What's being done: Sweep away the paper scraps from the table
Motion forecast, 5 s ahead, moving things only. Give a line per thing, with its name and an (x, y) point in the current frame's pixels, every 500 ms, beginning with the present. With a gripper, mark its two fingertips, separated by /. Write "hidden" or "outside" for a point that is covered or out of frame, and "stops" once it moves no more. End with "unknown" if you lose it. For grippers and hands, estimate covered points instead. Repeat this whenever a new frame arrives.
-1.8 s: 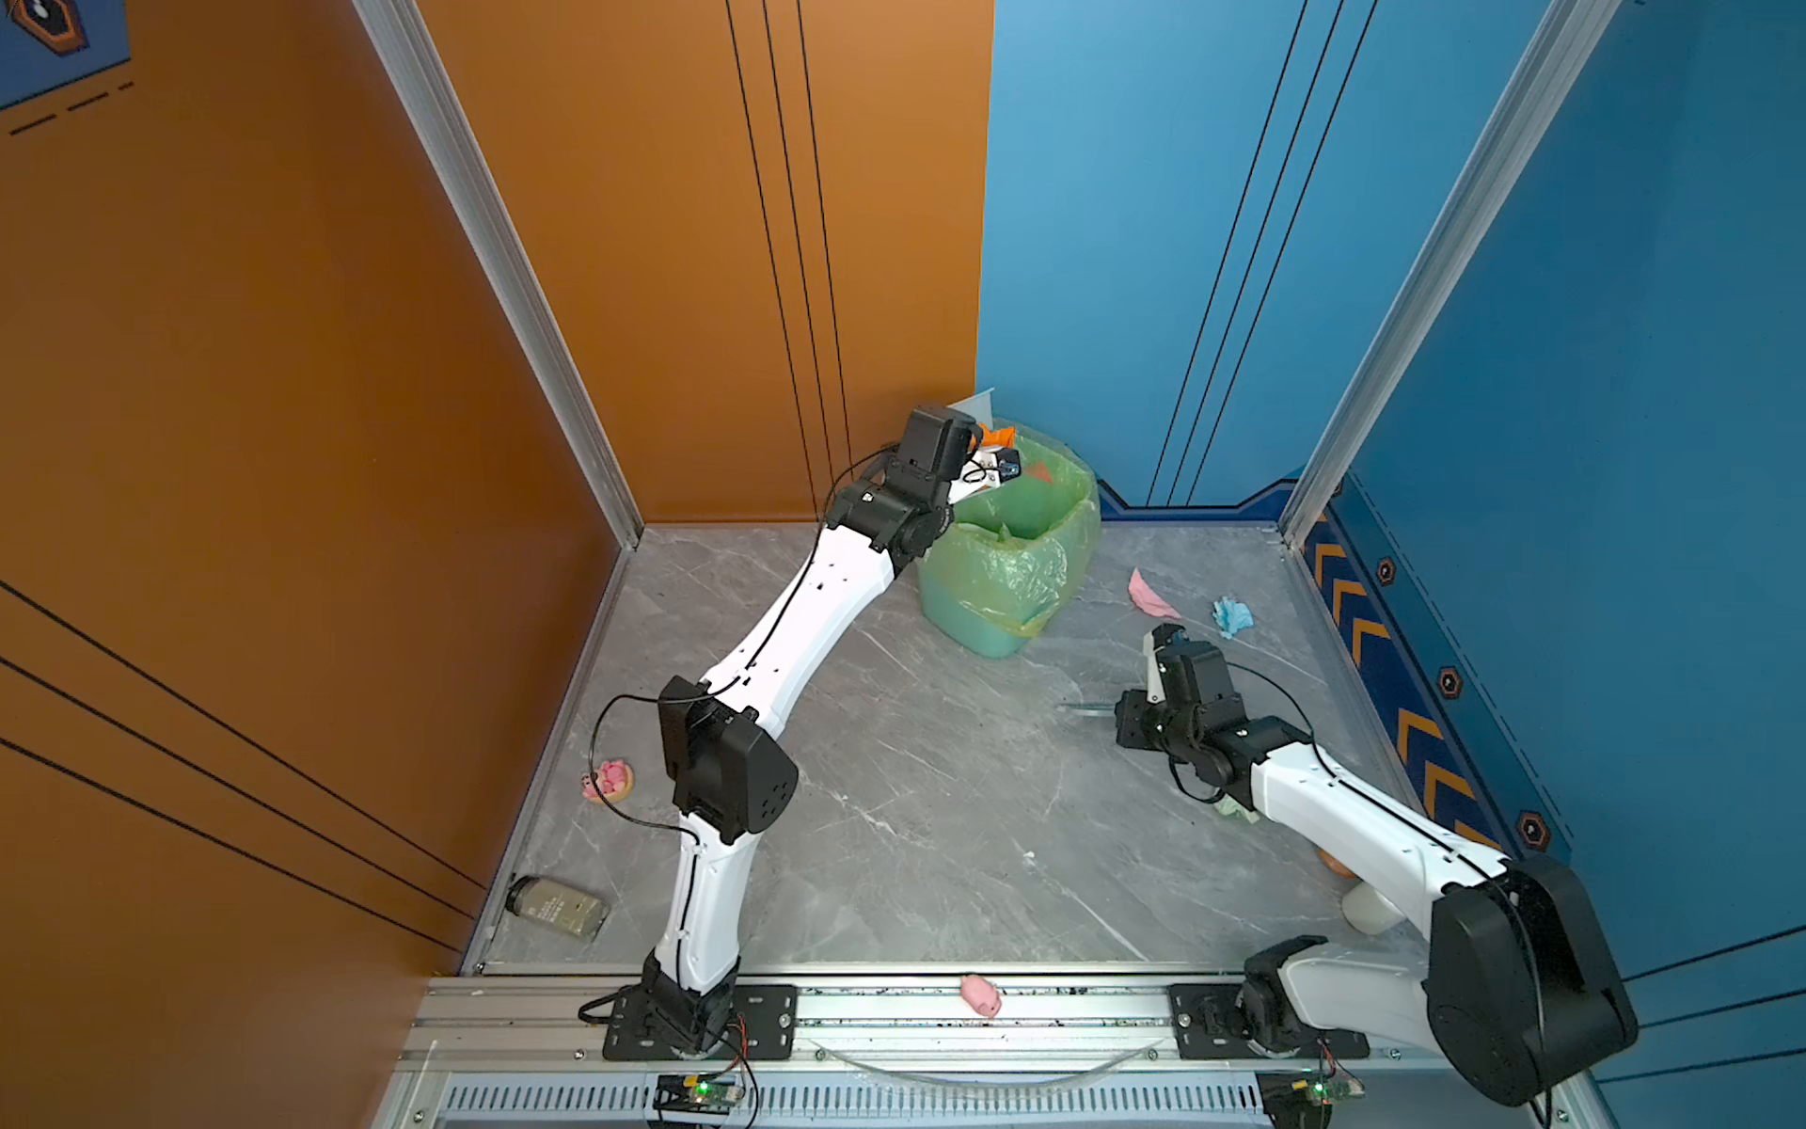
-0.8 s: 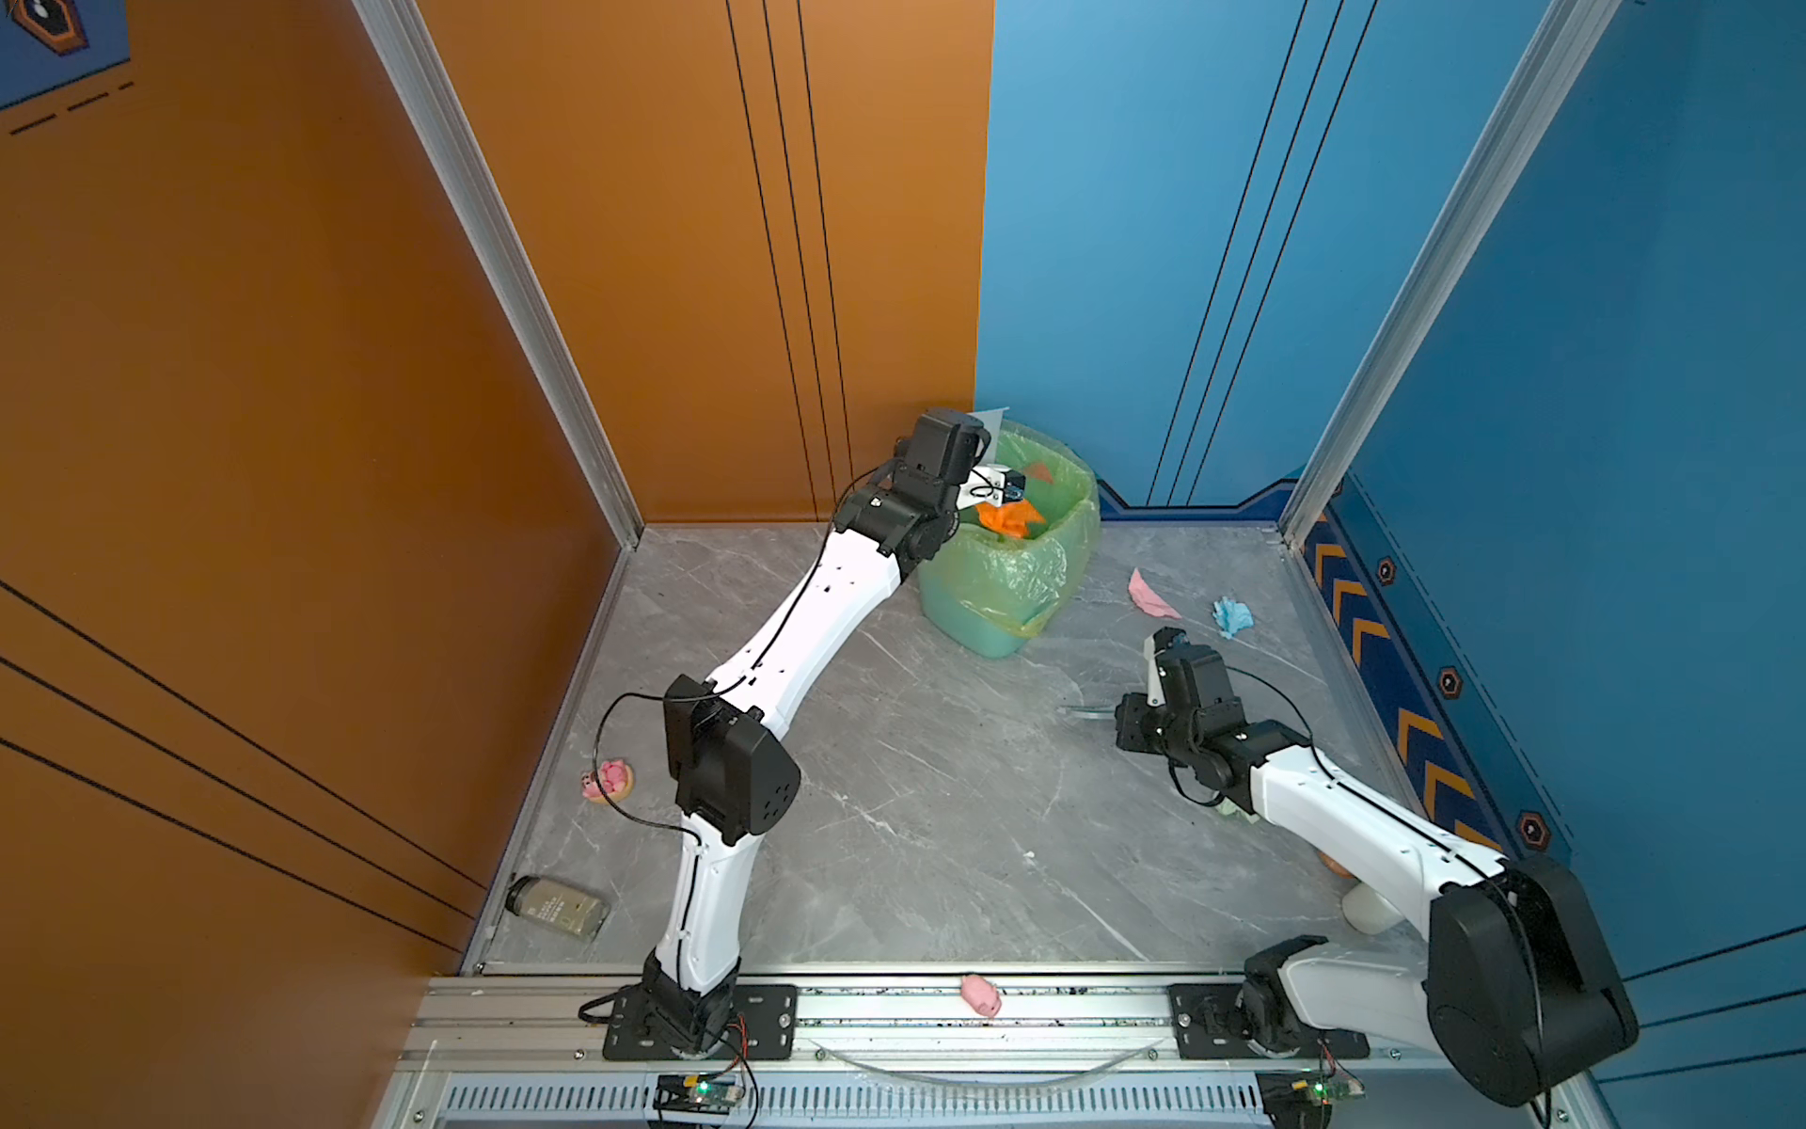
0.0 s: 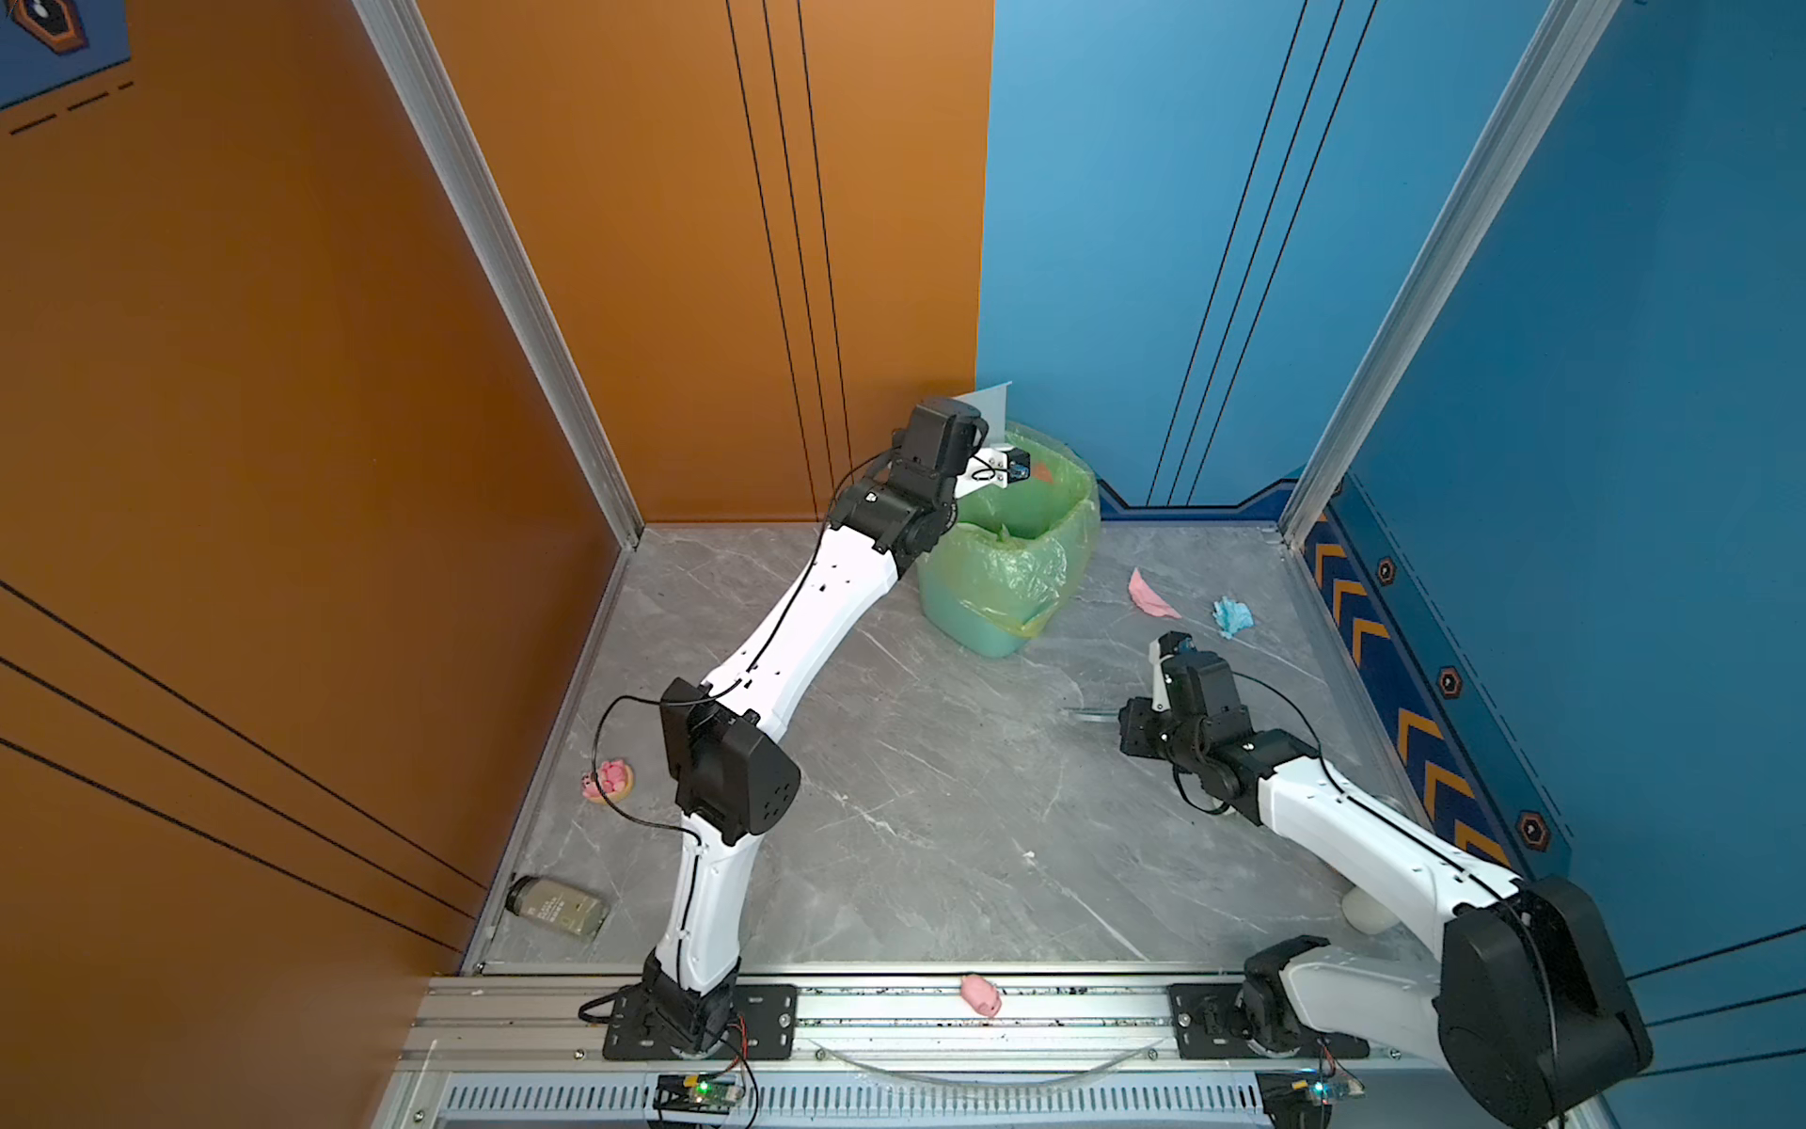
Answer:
pale blue dustpan: (976, 426) (962, 380) (957, 424) (956, 517) (955, 603) (955, 676) (962, 697) (968, 712) (975, 721) (983, 747) (989, 760)
small teal brush: (1106, 714) (1108, 714) (1114, 707) (1150, 718) (1204, 742) (1240, 753) (1205, 707) (1181, 674) (1184, 658) (1197, 641) (1186, 633)
green paper scrap: (1236, 799) (1236, 799) (1236, 799) (1236, 799) (1236, 799) (1229, 784) (1192, 712) (1156, 671) (1140, 662) stops
robot's left gripper: (924, 439)/(926, 455) (911, 406)/(920, 420) (895, 457)/(909, 470) (891, 570)/(905, 581) (906, 678)/(918, 689) (904, 719)/(916, 731) (910, 744)/(922, 755) (919, 756)/(931, 767) (926, 761)/(938, 771) (934, 786)/(945, 795) (941, 790)/(951, 800)
robot's right gripper: (1122, 715)/(1135, 717) (1124, 714)/(1137, 716) (1130, 708)/(1143, 710) (1155, 697)/(1169, 700) (1252, 723)/(1267, 732) (1255, 778)/(1269, 788) (1215, 741)/(1227, 749) (1163, 677)/(1175, 683) (1164, 665)/(1177, 670) (1191, 644)/(1204, 649) (1189, 638)/(1202, 643)

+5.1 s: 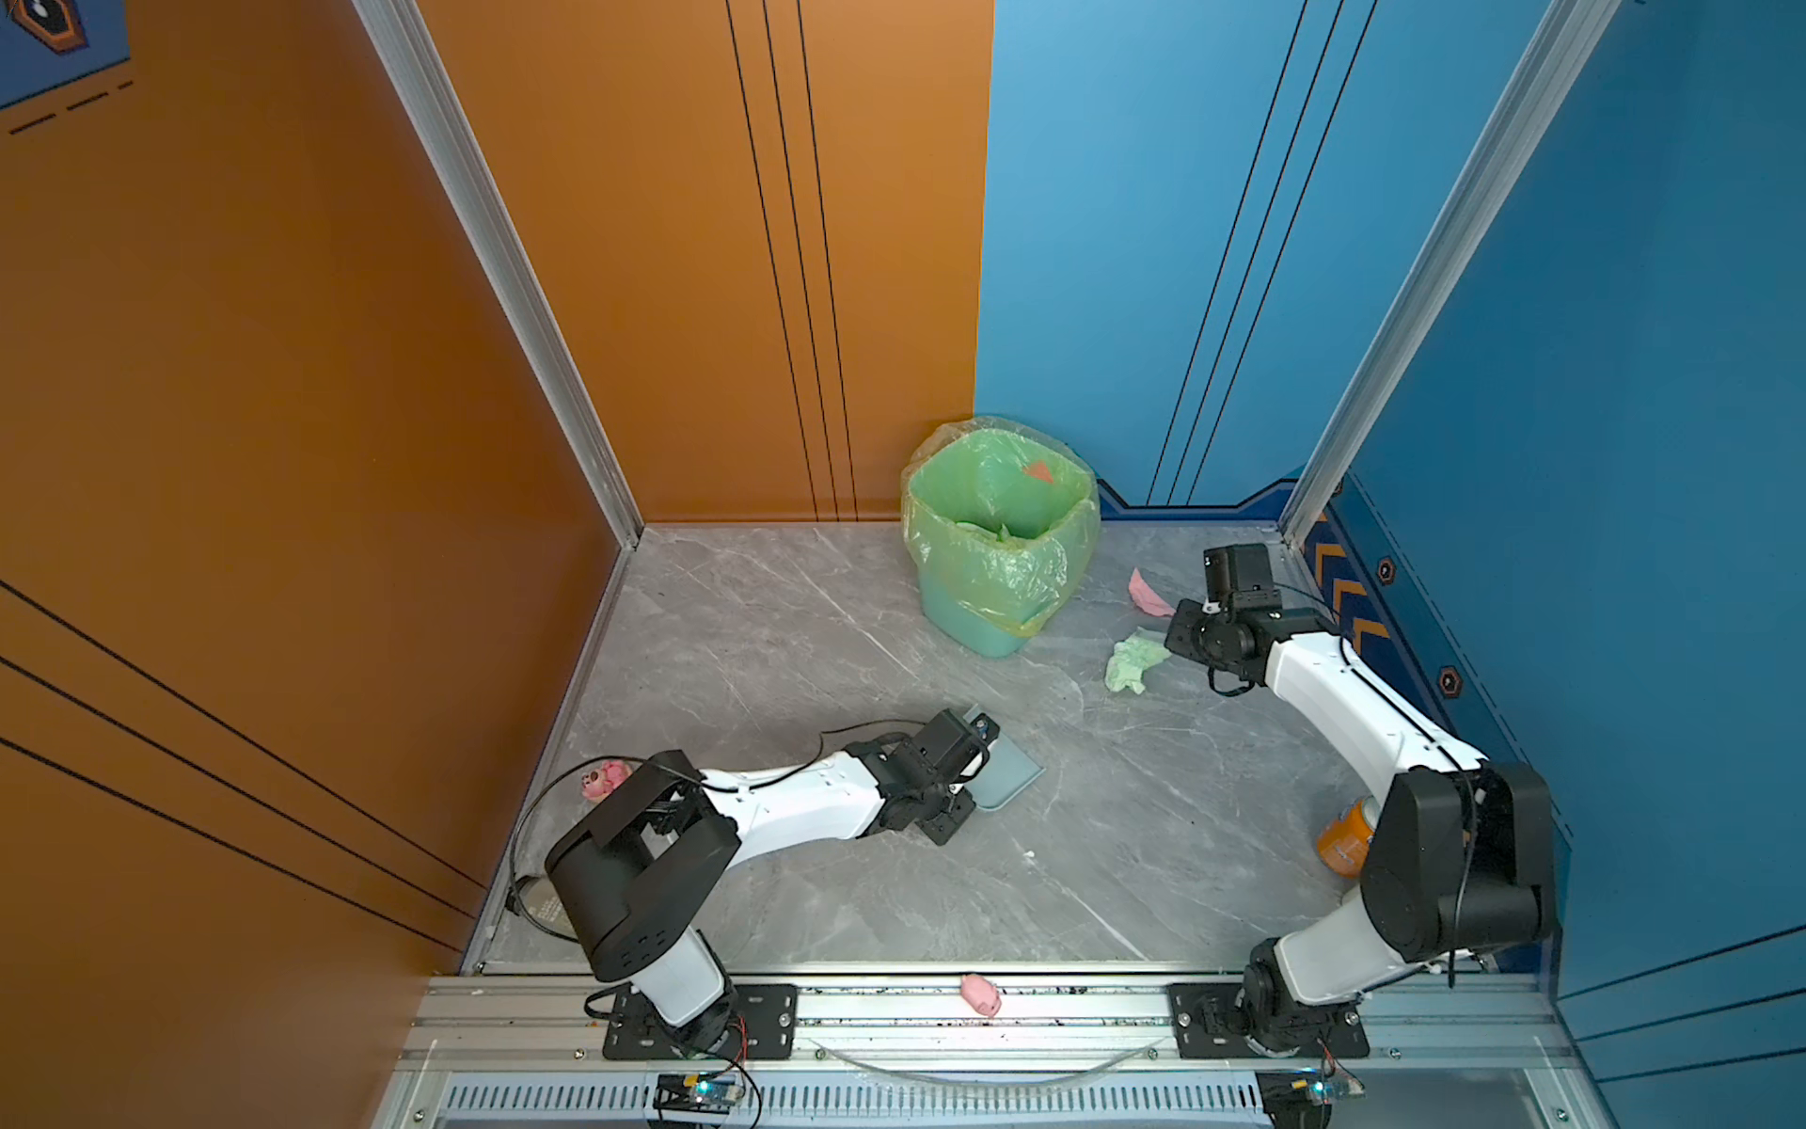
pale blue dustpan: (990, 762) (1003, 765) (1010, 765) (1010, 765) (1005, 771) (996, 771) (992, 769) (987, 761) (981, 743) (972, 698) (944, 622)
small teal brush: (1182, 632) (1148, 652) (1123, 677) (1098, 700) (1067, 717) (1047, 731) (1035, 749) (1040, 743) (1067, 720) (1091, 706) (1098, 704)
green paper scrap: (1134, 663) (1107, 668) (1084, 681) (1061, 700) (1033, 717) (1016, 734) (998, 762) (987, 768) (980, 751) (966, 705) (934, 630)
robot's left gripper: (944, 793)/(954, 803) (953, 795)/(963, 806) (960, 794)/(971, 804) (963, 793)/(973, 803) (953, 804)/(963, 815) (947, 802)/(957, 812) (946, 797)/(957, 807) (938, 792)/(949, 802) (936, 776)/(947, 786) (927, 741)/(939, 751) (881, 684)/(896, 694)
robot's right gripper: (1184, 634)/(1197, 639) (1151, 647)/(1165, 650) (1127, 678)/(1141, 680) (1102, 699)/(1115, 700) (1076, 713)/(1089, 712) (1057, 729)/(1070, 727) (1042, 760)/(1053, 756) (1067, 738)/(1079, 735) (1092, 721)/(1104, 719) (1119, 705)/(1132, 705) (1122, 705)/(1135, 705)

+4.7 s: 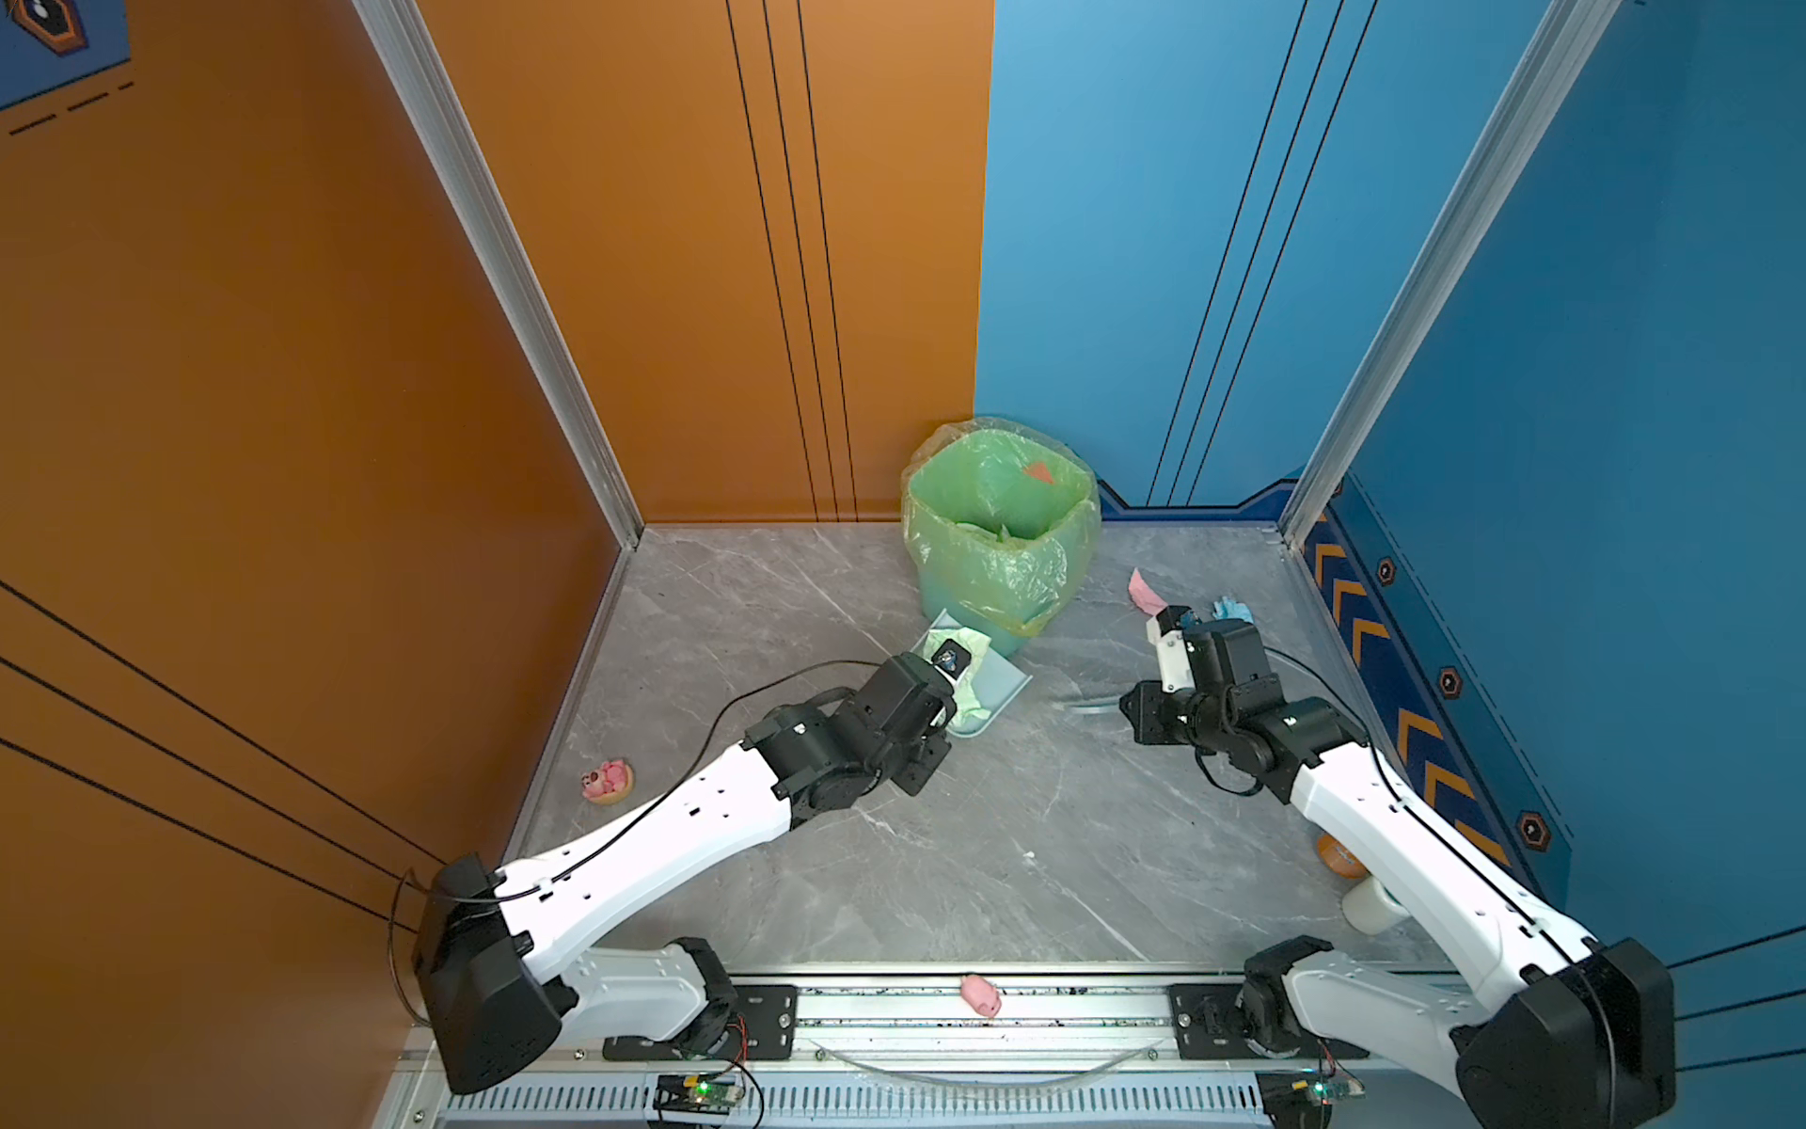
pale blue dustpan: (968, 675) (927, 586) (914, 504) (945, 443) (970, 415) (975, 412) (979, 421) (978, 409) (977, 397) (974, 358) (965, 443)
small teal brush: (1098, 703) (1098, 705) (1100, 707) (1103, 712) (1106, 717) (1110, 717) (1112, 717) (1124, 709) (1136, 701) (1196, 675) (1216, 624)
green paper scrap: (959, 680) (917, 597) (904, 518) (937, 458) (966, 430) (979, 426) (993, 437) hidden hidden hidden hidden
robot's left gripper: (914, 718)/(927, 729) (863, 652)/(878, 661) (862, 561)/(877, 570) (885, 479)/(898, 489) (917, 455)/(928, 467) (921, 451)/(928, 464) (932, 433)/(935, 447) (930, 436)/(929, 450) (931, 415)/(932, 429) (915, 395)/(924, 409) (914, 478)/(925, 490)
robot's right gripper: (1122, 704)/(1136, 704) (1120, 706)/(1133, 706) (1123, 705)/(1136, 706) (1131, 709)/(1144, 710) (1133, 716)/(1146, 717) (1140, 716)/(1153, 717) (1141, 715)/(1154, 716) (1144, 713)/(1157, 714) (1161, 711)/(1175, 713) (1219, 679)/(1233, 684) (1245, 629)/(1259, 636)

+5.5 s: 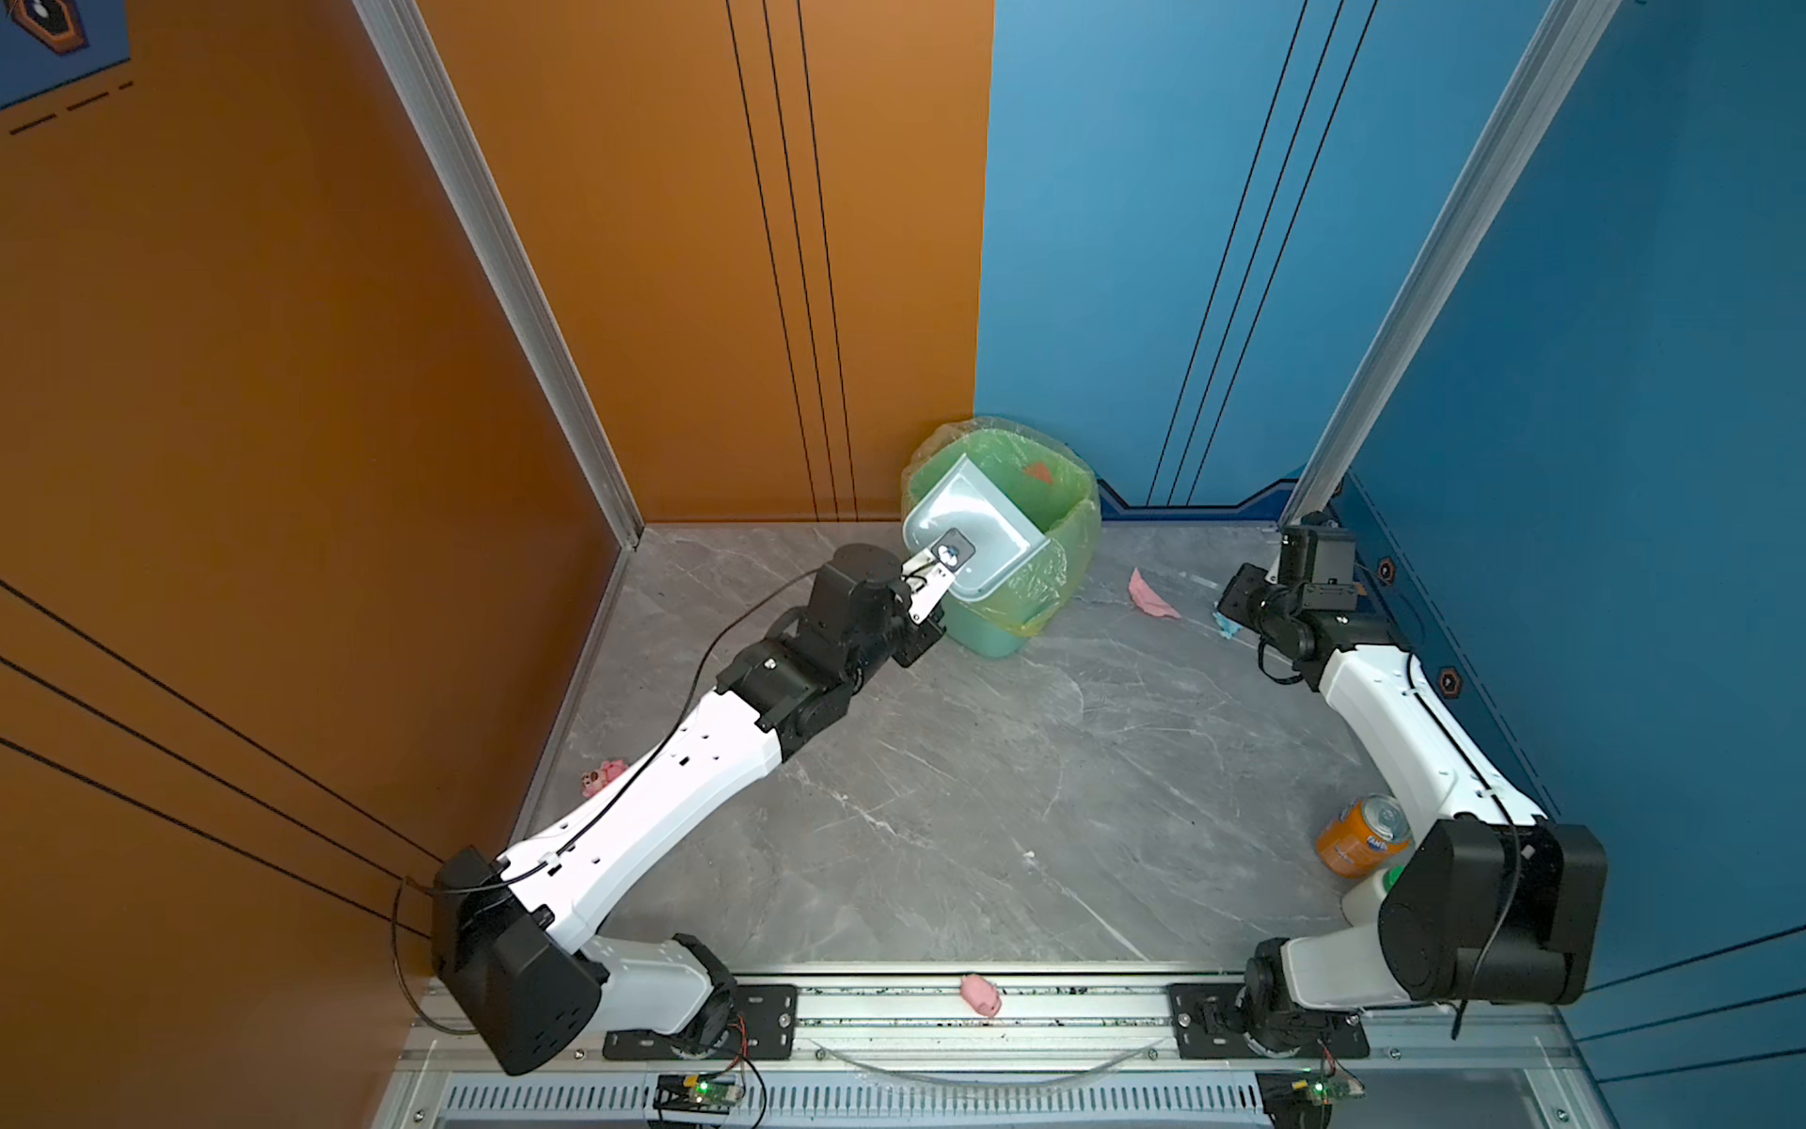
pale blue dustpan: (974, 528) (988, 627) (1008, 685) (1013, 736) (1014, 759) stops
small teal brush: (1219, 587) (1202, 567) (1174, 577) (1153, 597) (1122, 649) (1099, 691) (1110, 707) (1102, 718) (1079, 739) (1084, 744) (1137, 716)
pink paper scrap: (1148, 596) (1148, 596) (1148, 596) (1143, 596) (1109, 633) (1074, 685) (1066, 703) (1055, 710) (1037, 734) (1022, 760) (1014, 766)
robot's left gripper: (922, 570)/(934, 582) (940, 665)/(951, 676) (958, 719)/(969, 729) (964, 775)/(974, 786) stops
robot's right gripper: (1238, 588)/(1251, 594) (1215, 567)/(1227, 573) (1170, 579)/(1182, 583) (1165, 592)/(1178, 595) (1135, 651)/(1147, 653) (1101, 706)/(1114, 707) (1140, 701)/(1154, 703) (1121, 714)/(1135, 714) (1108, 745)/(1122, 743) (1091, 753)/(1103, 751) (1162, 718)/(1176, 721)

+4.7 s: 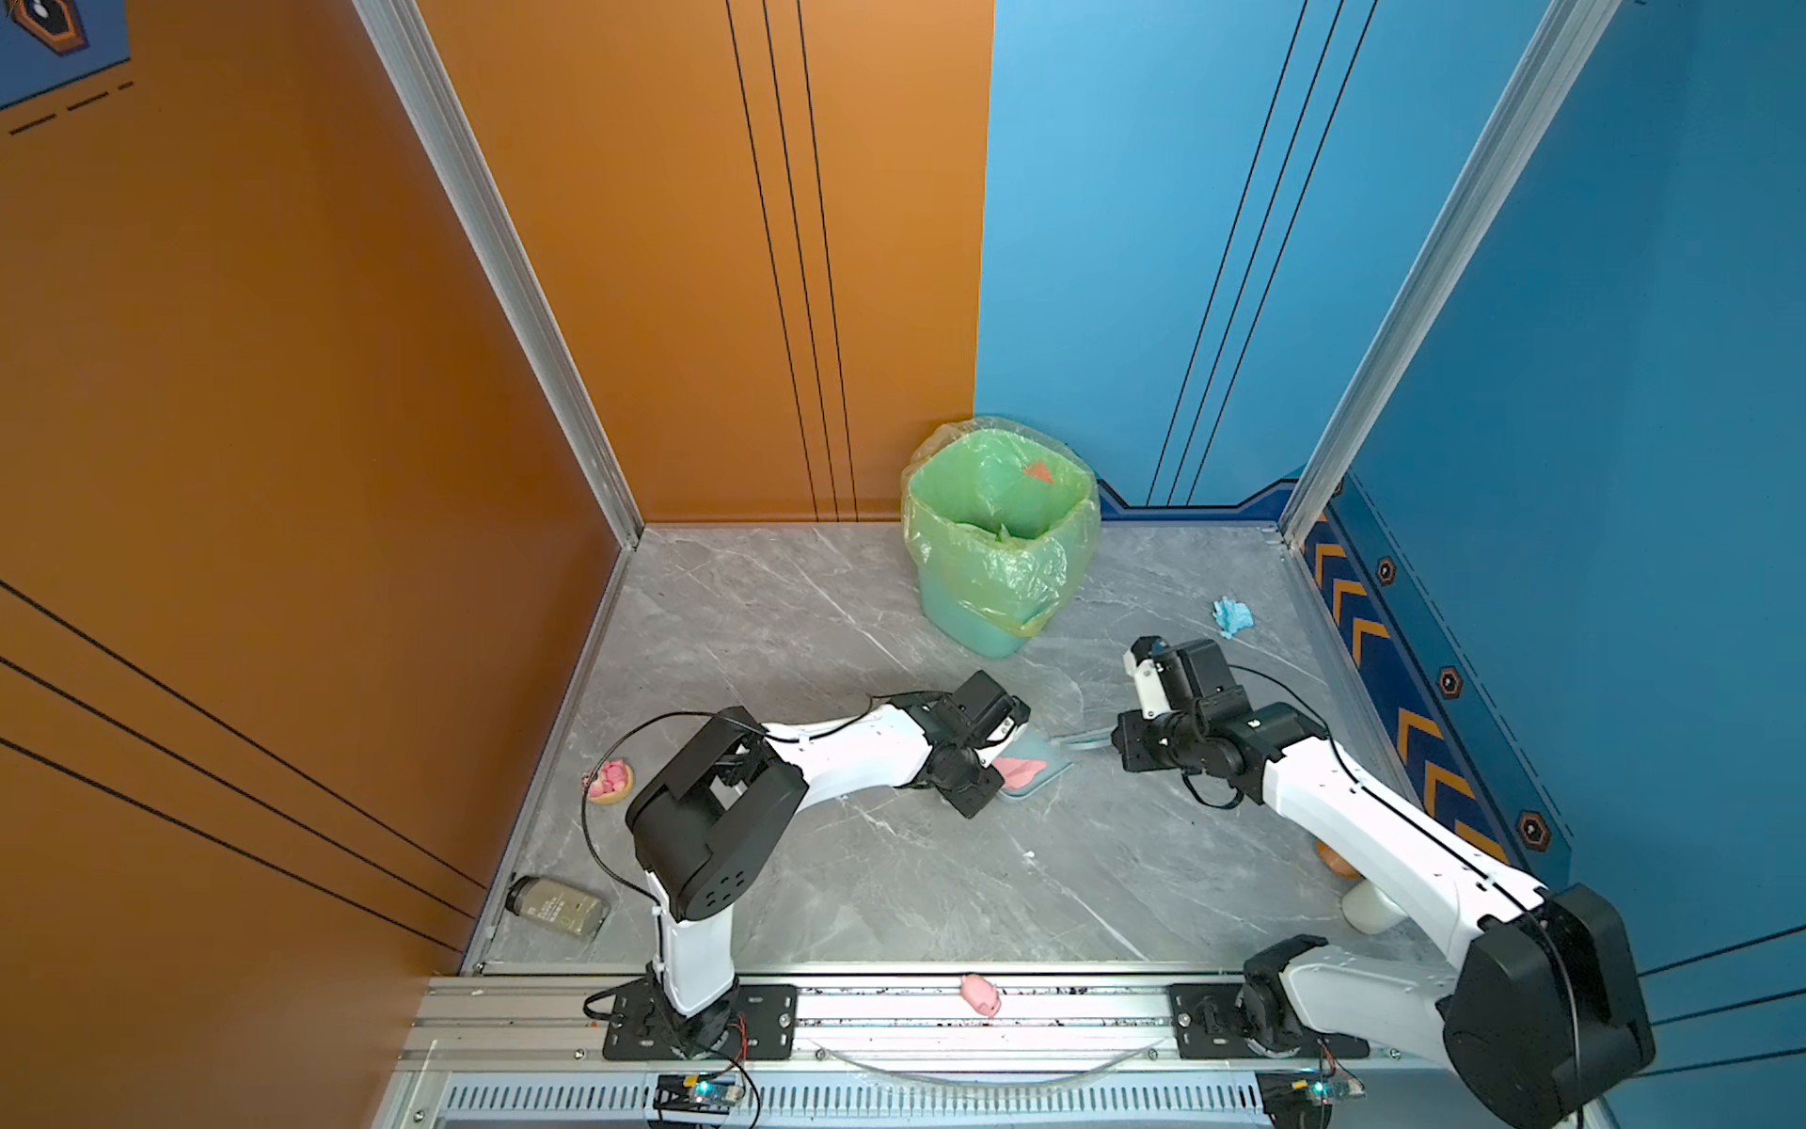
pale blue dustpan: (1019, 759) (1016, 754) (1018, 746) (1015, 707) (996, 628) (977, 549) (967, 468) (974, 436) (971, 423) (974, 437) (979, 449)
small teal brush: (1092, 739) (1167, 700) (1206, 660) (1202, 667) (1189, 672) (1176, 676) stops
pink paper scrap: (1016, 768) (1013, 765) (1013, 758) (1010, 725) (995, 655) (979, 584) (972, 507) hidden hidden hidden hidden
robot's left gripper: (972, 782)/(981, 792) (970, 777)/(980, 787) (969, 772)/(979, 783) (966, 744)/(977, 754) (963, 693)/(975, 705) (931, 604)/(945, 615) (906, 510)/(919, 521) (925, 460)/(931, 474) (920, 437)/(921, 451) stops
robot's right gripper: (1113, 740)/(1126, 739) (1187, 705)/(1200, 710) (1232, 660)/(1246, 666) (1219, 674)/(1232, 681) (1197, 680)/(1210, 685) stops

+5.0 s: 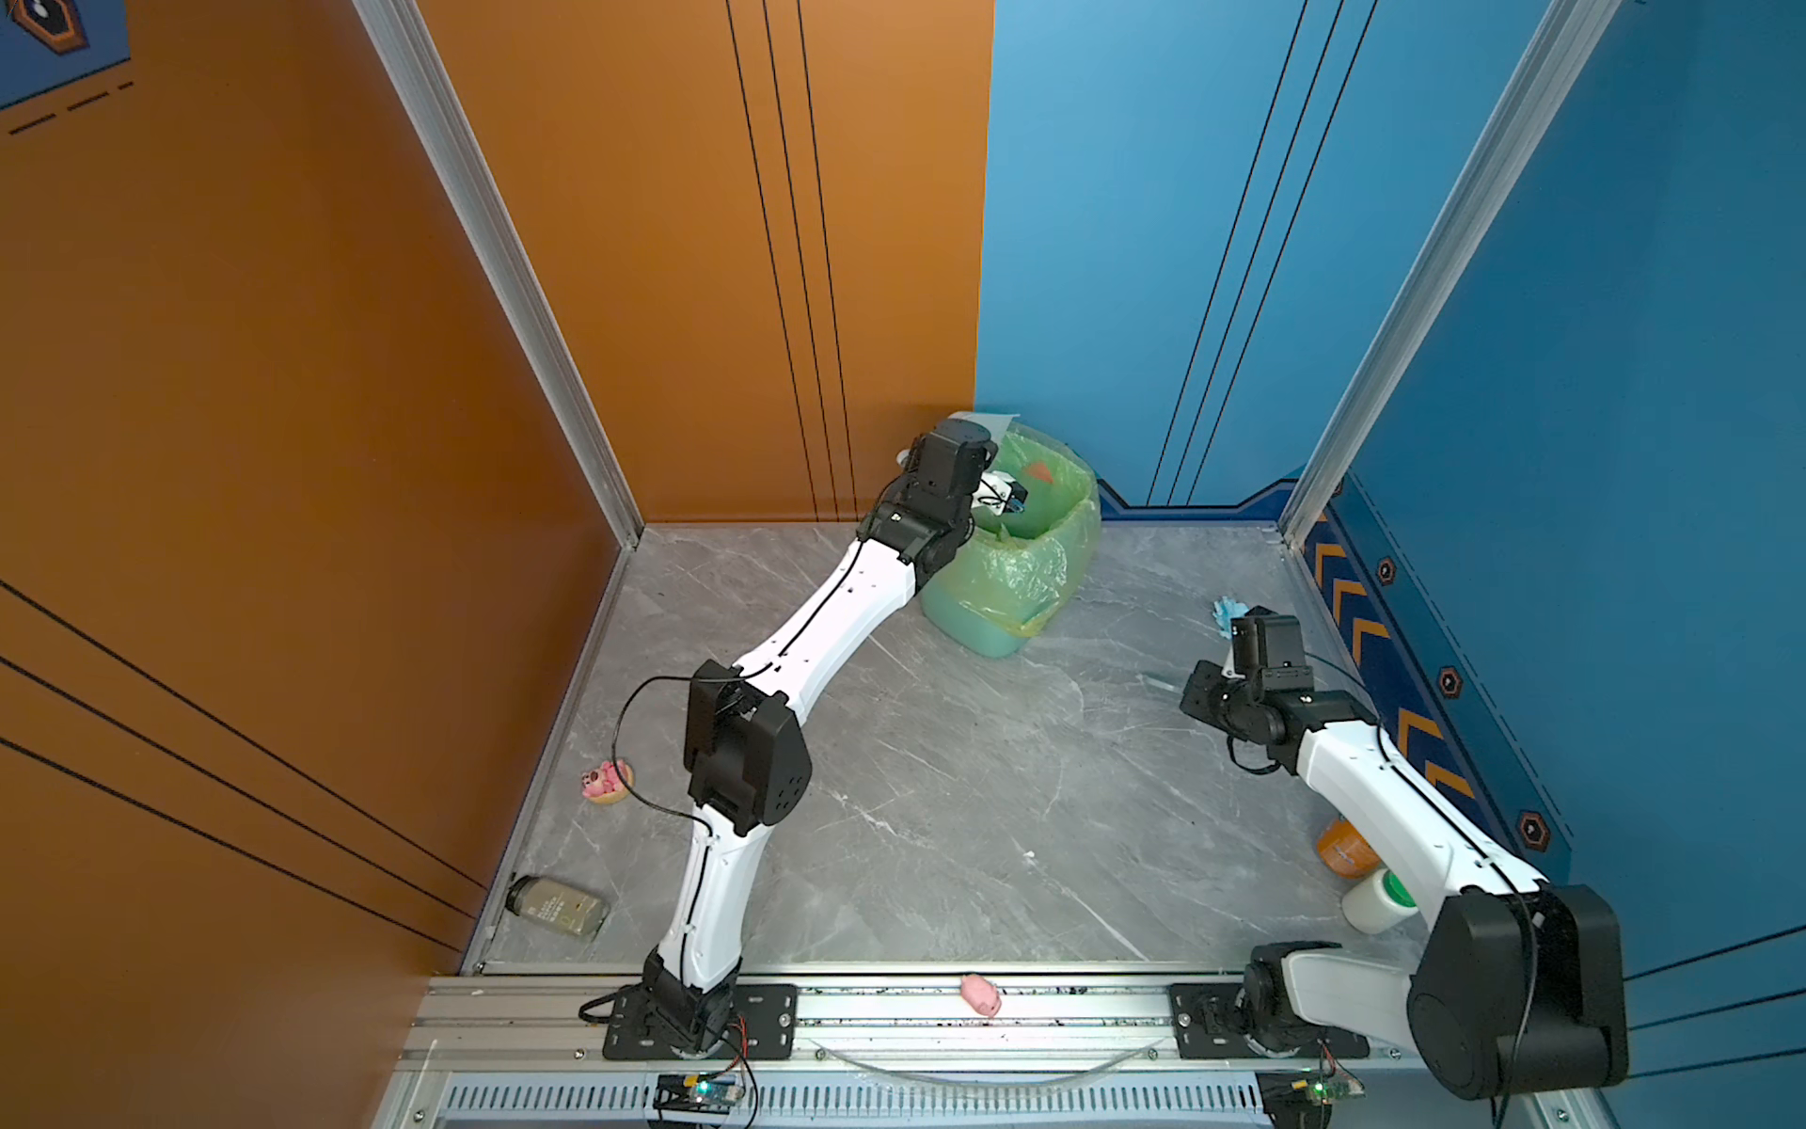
pale blue dustpan: (979, 449) (983, 445) (983, 421) (975, 401) (962, 449) (970, 572) (956, 657) (964, 696) (976, 728) (989, 756) (996, 776)
small teal brush: (1179, 686) (1178, 686) (1177, 686) (1189, 660) (1225, 615) (1258, 601) (1253, 588) (1239, 596) (1191, 621) (1111, 664) (1064, 708)
blue paper scrap: (1230, 615) (1230, 615) (1230, 615) (1230, 615) (1230, 615) (1230, 615) (1230, 615) (1226, 615) (1181, 628) (1091, 660) (1041, 703)
robot's left gripper: (926, 439)/(922, 452) (931, 441)/(926, 454) (934, 418)/(931, 432) (913, 397)/(919, 413) (893, 473)/(905, 488) (910, 609)/(921, 622) (904, 703)/(915, 716) (914, 732)/(925, 743) (922, 764)/(932, 775) (942, 784)/(951, 795) (945, 798)/(954, 809)
robot's right gripper: (1192, 691)/(1206, 696) (1192, 692)/(1205, 697) (1191, 693)/(1204, 699) (1200, 666)/(1213, 672) (1248, 614)/(1261, 621) (1280, 607)/(1292, 616) (1270, 593)/(1281, 600) (1256, 601)/(1268, 608) (1209, 630)/(1220, 636) (1106, 670)/(1118, 672) (1069, 717)/(1082, 718)

